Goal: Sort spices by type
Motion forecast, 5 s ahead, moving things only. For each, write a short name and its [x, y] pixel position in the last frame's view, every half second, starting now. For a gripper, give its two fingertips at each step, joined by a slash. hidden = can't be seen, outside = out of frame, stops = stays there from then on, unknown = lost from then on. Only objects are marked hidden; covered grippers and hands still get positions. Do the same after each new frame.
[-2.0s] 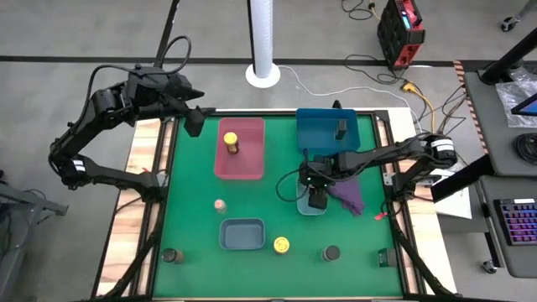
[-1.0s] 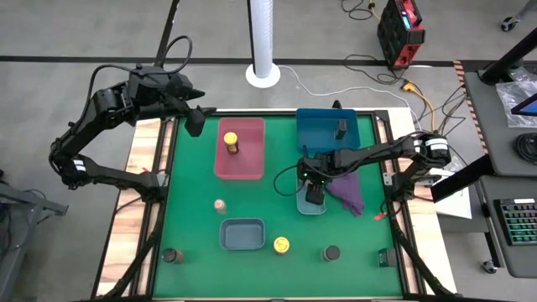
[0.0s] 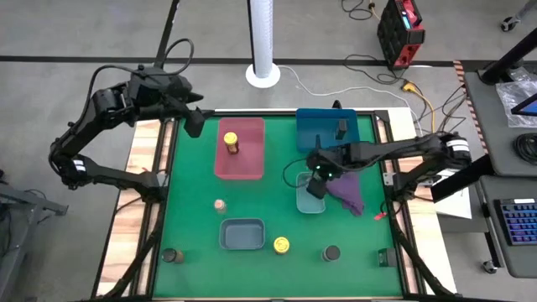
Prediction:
brown spice jar with black lid: [172, 256] [172, 256] [172, 256] [172, 256] [172, 256] [172, 256] [172, 256] [172, 256] [172, 256] [191, 241] [219, 222]
robot's left gripper: [204, 99]/[214, 112] [199, 136]/[207, 149] [183, 183]/[189, 197] [173, 220]/[177, 238] [171, 241]/[172, 262] [166, 246]/[163, 266] [170, 245]/[168, 263] [173, 246]/[171, 264] [170, 252]/[169, 264] [186, 234]/[185, 246] [218, 205]/[216, 217]
robot's right gripper: [310, 182]/[316, 171] [285, 136]/[293, 126] [285, 124]/[295, 113] [285, 123]/[295, 111] [285, 130]/[294, 117] [285, 139]/[294, 127] [284, 139]/[294, 128] [285, 138]/[294, 127] [285, 137]/[294, 127] [287, 137]/[295, 128] [302, 137]/[309, 130]

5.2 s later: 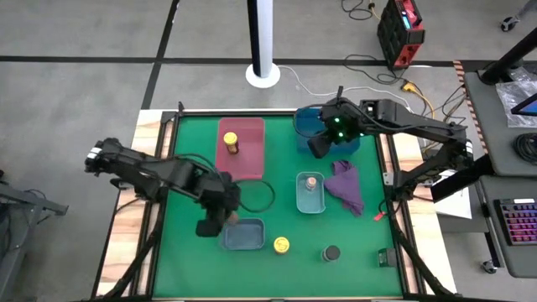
robot's left gripper: [227, 208]/[225, 220] [234, 214]/[230, 225] [232, 217]/[228, 228] [230, 221]/[227, 232] [231, 224]/[228, 235] [232, 228]/[228, 239] [233, 227]/[230, 239] [233, 226]/[230, 240] [234, 225]/[230, 240] [233, 224]/[229, 239] [231, 214]/[226, 230]
robot's right gripper: [309, 141]/[317, 134] [321, 142]/[328, 136] [319, 143]/[326, 137] [317, 145]/[325, 139] stops

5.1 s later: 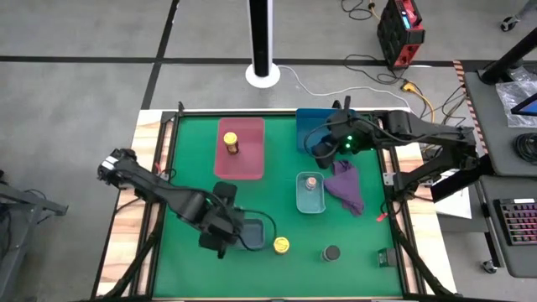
spice jar with yellow lid: [281, 246] [281, 246] [281, 246] hidden hidden hidden hidden hidden hidden [265, 137] [258, 124]
robot's left gripper: [231, 207]/[226, 223] [210, 167]/[213, 185] [198, 138]/[206, 155] [199, 139]/[207, 155] [199, 139]/[207, 156] [199, 139]/[207, 156] [199, 138]/[207, 154] [199, 137]/[207, 154] [198, 135]/[207, 151] [194, 129]/[204, 144] [190, 113]/[203, 126]
robot's right gripper: [311, 148]/[320, 140] [299, 187]/[303, 175] [291, 238]/[291, 224] [286, 255]/[286, 239] [283, 257]/[282, 234] [281, 253]/[280, 231] [280, 253]/[279, 235] [280, 251]/[280, 238] [272, 209]/[274, 197] [265, 155]/[268, 144] [260, 128]/[263, 118]

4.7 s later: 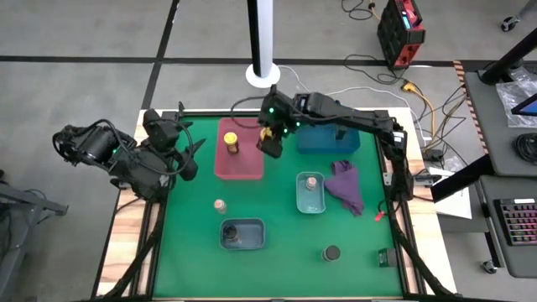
spice jar with yellow lid: [265, 137] [253, 116] [246, 113] [254, 128] [253, 140] [254, 142] stops
robot's left gripper: [193, 124]/[205, 138] [190, 106]/[203, 119] [180, 89]/[195, 100] [176, 87]/[192, 97] [176, 87]/[192, 98] [176, 88]/[192, 99] [176, 88]/[192, 99] [176, 88]/[192, 99] [190, 111]/[202, 124] [215, 181]/[217, 195] [218, 200]/[218, 214]
robot's right gripper: [263, 143]/[266, 132] [252, 119]/[257, 109] [244, 114]/[249, 105] [252, 130]/[257, 121] [251, 144]/[255, 136] [252, 144]/[255, 136] [253, 147]/[256, 138] [251, 149]/[256, 136] [255, 140]/[262, 125] [280, 138]/[289, 121] [293, 144]/[306, 127]

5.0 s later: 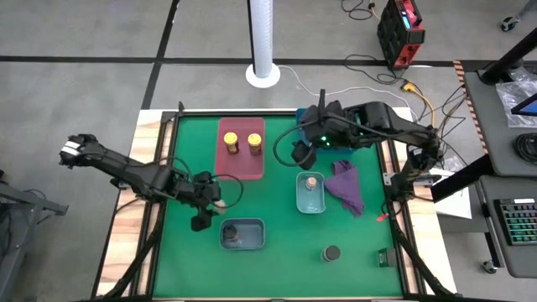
pink spice shaker with clear cap: [220, 206] [220, 206] [220, 206] [220, 206] [219, 200] [230, 169] [239, 160] [258, 174] [279, 214] hidden hidden
robot's left gripper: [218, 200]/[218, 214] [218, 199]/[219, 212] [221, 198]/[222, 211] [221, 199]/[222, 210] [222, 197]/[223, 206] [230, 166]/[231, 175] [237, 157]/[238, 166] [251, 161]/[251, 167] [225, 163]/[225, 165] [220, 158]/[220, 161] [220, 158]/[220, 161]
robot's right gripper: [293, 144]/[306, 127] [294, 149]/[306, 133] [292, 149]/[305, 133] [291, 146]/[304, 132] [291, 144]/[304, 129] [265, 167]/[270, 147] [252, 171]/[256, 149] [251, 180]/[253, 158] [270, 179]/[274, 164] [302, 230]/[304, 217] [311, 231]/[314, 222]

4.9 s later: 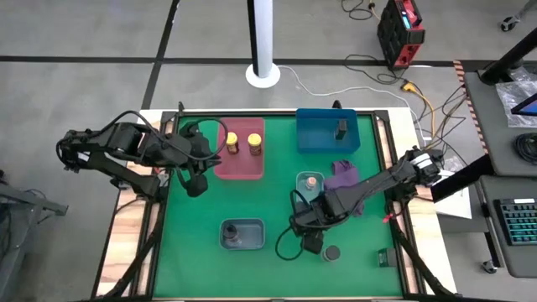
robot's left gripper: [220, 159]/[221, 162] [216, 153]/[217, 156] [193, 126]/[194, 129] [189, 125]/[191, 127] [192, 126]/[193, 128] [193, 126]/[194, 129] [193, 126]/[194, 129] [193, 126]/[194, 129] [195, 127]/[196, 130] [199, 128]/[200, 131] [214, 128]/[215, 131]
robot's right gripper: [311, 233]/[315, 222] [308, 227]/[308, 227] [306, 222]/[306, 222] [303, 228]/[303, 228] [308, 217]/[308, 217] [307, 218]/[308, 210] [308, 218]/[309, 208] [307, 223]/[309, 212] [304, 226]/[305, 216] [303, 230]/[303, 221] [295, 203]/[298, 193]

